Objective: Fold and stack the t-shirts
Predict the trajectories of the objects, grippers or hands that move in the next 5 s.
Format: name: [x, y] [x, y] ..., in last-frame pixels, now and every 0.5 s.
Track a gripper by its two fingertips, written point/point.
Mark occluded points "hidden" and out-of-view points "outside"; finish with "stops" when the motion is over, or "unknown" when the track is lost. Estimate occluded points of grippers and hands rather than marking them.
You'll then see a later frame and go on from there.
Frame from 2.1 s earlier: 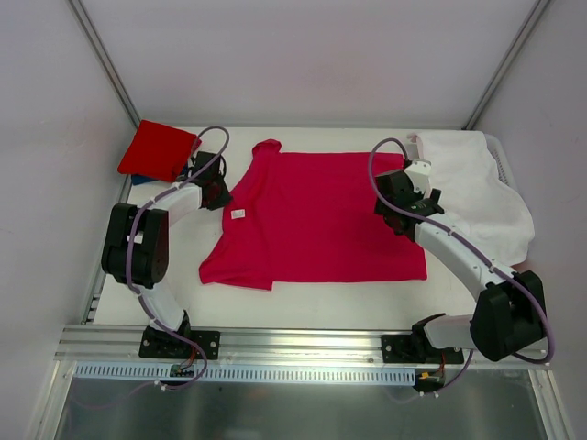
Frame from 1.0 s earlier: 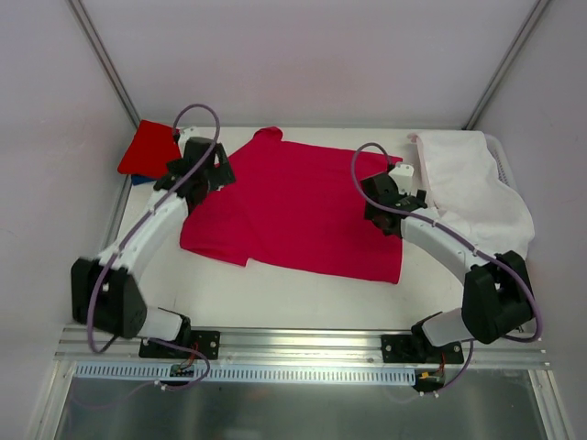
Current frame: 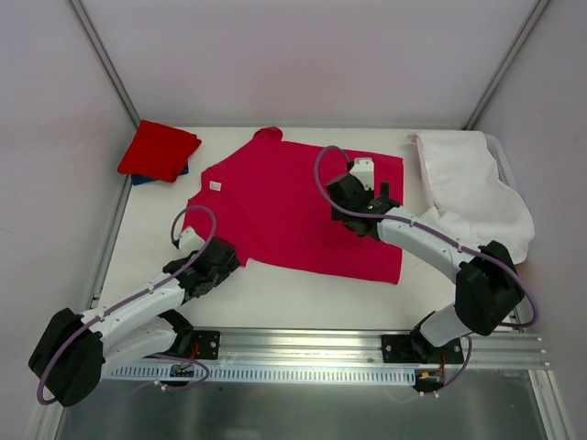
robot's left gripper: [214, 277]/[233, 261] [215, 269]/[228, 257] [223, 258]/[229, 253] [230, 252]/[230, 252] [256, 202]/[257, 202] [238, 188]/[263, 185] [259, 213]/[288, 213] [245, 254]/[266, 248] [251, 240]/[266, 227] [241, 237]/[257, 224] [242, 225]/[254, 214]
robot's right gripper: [346, 209]/[378, 208] [347, 210]/[379, 210] [348, 212]/[380, 211] [348, 213]/[379, 212] [348, 214]/[379, 213] [349, 215]/[380, 214] [347, 219]/[378, 217] stops

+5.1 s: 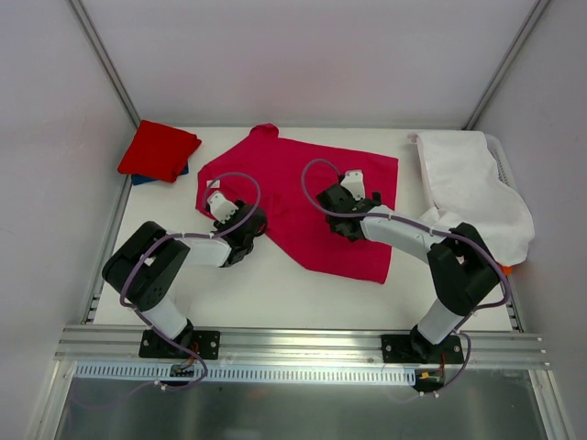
robot's left gripper: [243, 224]/[254, 214] [244, 223]/[244, 223] [223, 221]/[224, 221] [198, 239]/[199, 238] [232, 198]/[238, 195] [249, 263]/[267, 256] [223, 276]/[232, 265] [213, 265]/[220, 254] [213, 262]/[213, 261] [201, 247]/[201, 247] [201, 250]/[202, 250]
robot's right gripper: [346, 222]/[376, 220] [346, 224]/[376, 221] [345, 227]/[374, 223] [343, 228]/[372, 225] [342, 229]/[371, 226] [342, 229]/[371, 226] [342, 228]/[371, 225] [342, 228]/[371, 225] [342, 229]/[371, 226] [351, 243]/[382, 250] [367, 268]/[393, 284]

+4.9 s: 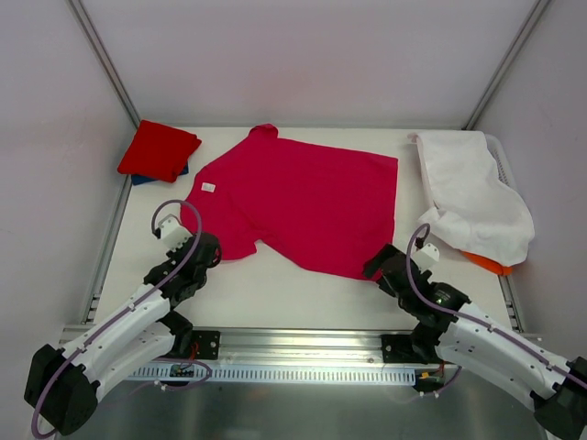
crimson t-shirt: [296, 203] [296, 203] [296, 204] [298, 206] [306, 213] [310, 211] [311, 204] [311, 200] [311, 197] stops
robot's left gripper: [201, 249]/[201, 249] [201, 249]/[202, 249] [202, 250]/[203, 250] [205, 251]/[205, 251] [207, 248]/[208, 247] [207, 235]/[207, 235] [214, 218]/[215, 218] [224, 193]/[224, 192] [224, 187]/[225, 187] [230, 181]/[231, 181] [215, 168]/[240, 156]
robot's right gripper: [366, 264]/[392, 280] [365, 263]/[388, 281] [378, 275]/[378, 276] [393, 272]/[393, 272] [418, 264]/[418, 264] [425, 256]/[425, 256] [425, 237]/[425, 237] [420, 219]/[420, 219] [415, 213]/[415, 213] [408, 209]/[427, 221] [404, 193]/[429, 209]

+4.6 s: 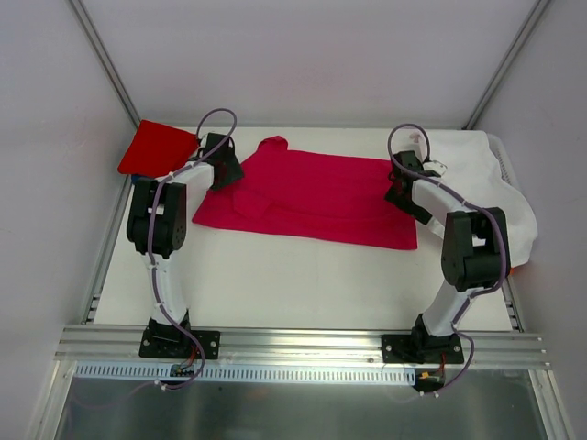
robot's left gripper: [222, 185]/[238, 177] [216, 146]/[242, 134] [238, 135]/[259, 126] [243, 141]/[259, 129] [255, 144]/[267, 133] [268, 145]/[272, 142] [267, 149]/[267, 148] [261, 140]/[262, 140] [260, 150]/[261, 150] [257, 152]/[257, 152] [257, 154]/[257, 154]
robot's right gripper: [400, 205]/[425, 220] [406, 189]/[431, 206] [405, 202]/[431, 219] [405, 202]/[431, 219] [405, 202]/[431, 219] [404, 203]/[430, 219] [395, 201]/[421, 216] [372, 160]/[397, 171] [388, 165]/[412, 178] [387, 154]/[411, 166] [386, 168]/[411, 175]

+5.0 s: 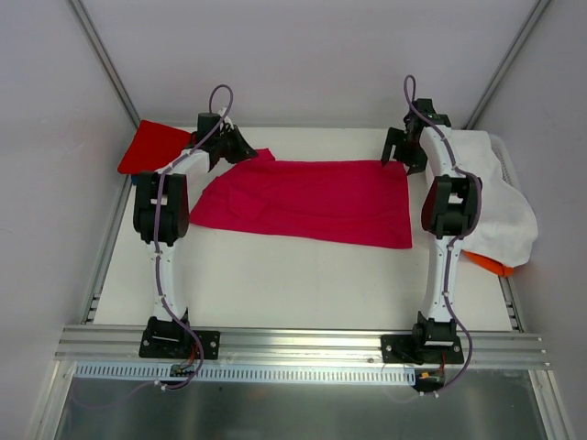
crimson t-shirt: [307, 200] [306, 201] [307, 202] [307, 203] [307, 204] [308, 205] [310, 212] [307, 218] stops
robot's left gripper: [257, 154]/[257, 154] [255, 153]/[255, 153] [255, 154]/[255, 154] [257, 156]/[257, 156] [255, 155]/[255, 155] [254, 153]/[254, 153] [250, 164]/[250, 164] [246, 187]/[246, 187] [243, 193]/[243, 193] [243, 195]/[243, 195] [244, 200]/[244, 199]
robot's right gripper: [386, 169]/[410, 175] [388, 176]/[404, 179] [401, 184]/[402, 184] [402, 184]/[402, 184] [404, 188]/[404, 188] [412, 189]/[412, 189] [412, 195]/[412, 195] [407, 221]/[414, 221] [397, 212]/[428, 211] [382, 191]/[410, 193] [383, 208]/[411, 211]

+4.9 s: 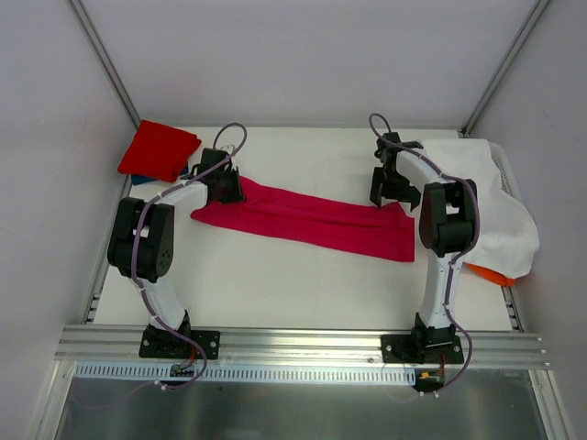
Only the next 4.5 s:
robot's left gripper: [244, 198]/[244, 198] [243, 201]/[244, 201] [244, 201]/[244, 201] [244, 201]/[245, 201] [244, 201]/[244, 201] [243, 201]/[244, 201] [241, 199]/[241, 199] [237, 203]/[238, 203] [236, 202]/[236, 202] [245, 185]/[245, 185]
robot's right gripper: [383, 207]/[412, 210] [389, 210]/[402, 212] [392, 212]/[393, 212] [389, 206]/[390, 206] [396, 227]/[396, 227] [382, 243]/[409, 240] [385, 241]/[416, 239] [371, 214]/[371, 214] [359, 234]/[359, 234] [334, 252]/[334, 252]

